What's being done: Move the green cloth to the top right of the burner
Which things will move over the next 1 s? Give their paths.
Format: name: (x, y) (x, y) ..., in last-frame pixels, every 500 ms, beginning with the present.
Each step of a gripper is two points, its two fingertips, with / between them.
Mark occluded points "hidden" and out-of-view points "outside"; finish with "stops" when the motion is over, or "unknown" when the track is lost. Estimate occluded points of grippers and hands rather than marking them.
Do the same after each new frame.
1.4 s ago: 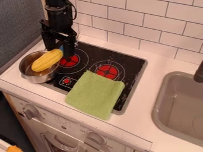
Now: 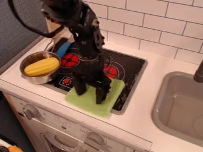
green cloth: (95, 93) (102, 78) (110, 68)
black robot gripper: (81, 94)/(100, 103) (90, 78)/(108, 85) (99, 67)/(115, 76)

